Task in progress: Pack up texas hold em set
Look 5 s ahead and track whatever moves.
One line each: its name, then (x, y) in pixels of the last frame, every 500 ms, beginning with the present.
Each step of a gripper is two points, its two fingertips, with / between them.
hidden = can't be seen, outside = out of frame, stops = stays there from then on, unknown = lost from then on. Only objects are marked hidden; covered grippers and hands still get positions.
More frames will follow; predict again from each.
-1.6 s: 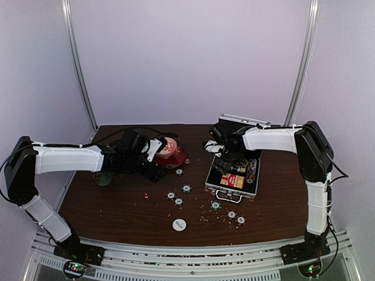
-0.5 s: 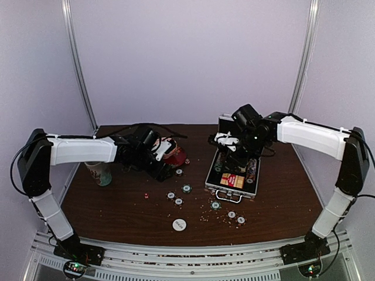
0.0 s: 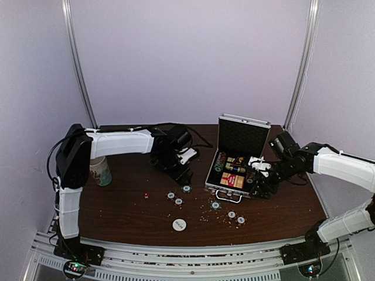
robot's left gripper: (177, 174)/(188, 184) (178, 183)/(188, 191) (183, 185)/(192, 194) (183, 186)/(190, 194) (184, 188)/(190, 193) (204, 195)/(209, 202) (213, 196)/(218, 203) (213, 201)/(218, 207) (211, 201)/(218, 209) stops
robot's right gripper: (250, 195)/(256, 180) (254, 186)/(263, 173) (253, 187)/(261, 174) (253, 188)/(261, 175) (253, 188)/(261, 175) (254, 185)/(263, 172) stops

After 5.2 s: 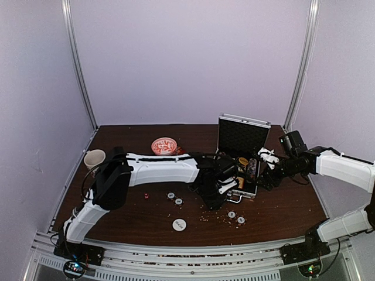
robot's left gripper: (212, 202)/(218, 210) (213, 202)/(218, 209) (214, 188)/(219, 195) (208, 160)/(215, 165) (216, 164)/(222, 169) (215, 168)/(221, 173) (213, 166)/(223, 174) (210, 159)/(220, 170) (207, 169)/(216, 180) (210, 169)/(218, 181) (210, 166)/(216, 179)

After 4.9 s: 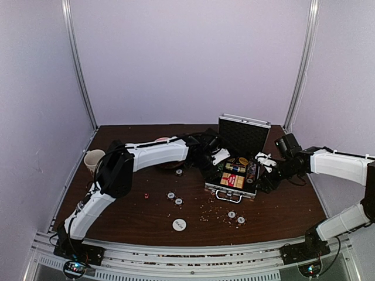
robot's left gripper: (210, 166)/(216, 179) (209, 164)/(216, 177) (208, 161)/(215, 174) (209, 156)/(216, 169) (208, 156)/(215, 169) (206, 156)/(213, 169) (207, 154)/(214, 167) (206, 158)/(213, 171) (195, 147)/(203, 159) (182, 160)/(189, 167) (141, 177)/(153, 184)

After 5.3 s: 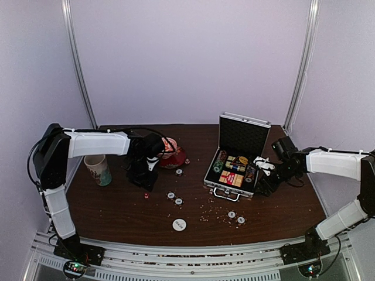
robot's left gripper: (141, 186)/(151, 190) (142, 195)/(150, 199) (144, 195)/(148, 197) (173, 167)/(177, 169) (217, 162)/(221, 163) (227, 163)/(231, 165) (228, 160)/(234, 162) (201, 145)/(208, 148) (179, 160)/(189, 165) (146, 145)/(159, 149) (136, 146)/(150, 149)
robot's right gripper: (254, 192)/(263, 180) (254, 192)/(263, 180) (254, 192)/(263, 180) (254, 192)/(263, 180) (254, 192)/(263, 180) (254, 192)/(263, 180) (254, 192)/(263, 180) (253, 187)/(261, 175) (241, 174)/(248, 162) (197, 167)/(204, 156) (185, 171)/(193, 161)

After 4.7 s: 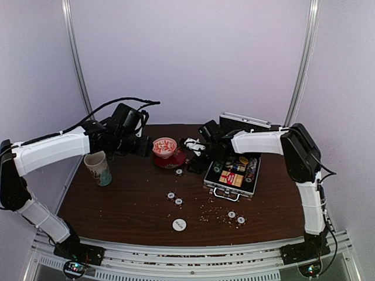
robot's left gripper: (138, 144)/(152, 147) (136, 146)/(150, 149) (135, 146)/(149, 149) (135, 149)/(148, 152) (137, 149)/(151, 152) (144, 146)/(157, 150) (145, 147)/(158, 150) (146, 147)/(159, 151) (146, 147)/(159, 151) (146, 148)/(159, 151) (146, 151)/(159, 155)
robot's right gripper: (188, 170)/(197, 159) (182, 168)/(191, 158) (183, 166)/(189, 159) (186, 163)/(189, 161) (196, 160)/(197, 157) (231, 168)/(233, 166) (234, 173)/(236, 171) (233, 172)/(237, 167) (228, 169)/(232, 164) (213, 191)/(215, 184) (208, 193)/(210, 185)

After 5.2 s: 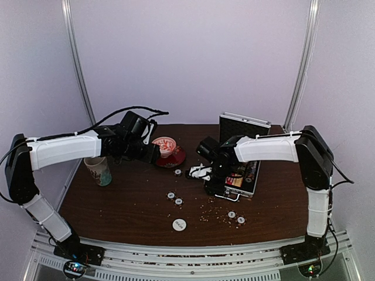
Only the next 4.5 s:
robot's left gripper: (146, 151)/(159, 155) (147, 151)/(160, 155) (147, 152)/(160, 155) (148, 153)/(161, 157) (149, 156)/(161, 160) (149, 157)/(162, 161) (150, 157)/(162, 161) (150, 157)/(162, 161) (158, 172)/(169, 180) (167, 187)/(178, 197)
robot's right gripper: (209, 194)/(211, 186) (209, 204)/(210, 195) (210, 205)/(211, 197) (211, 202)/(211, 199) (223, 177)/(225, 174) (240, 168)/(241, 166) (239, 171)/(242, 167) (235, 170)/(239, 164) (234, 186)/(238, 178) (238, 196)/(241, 186)

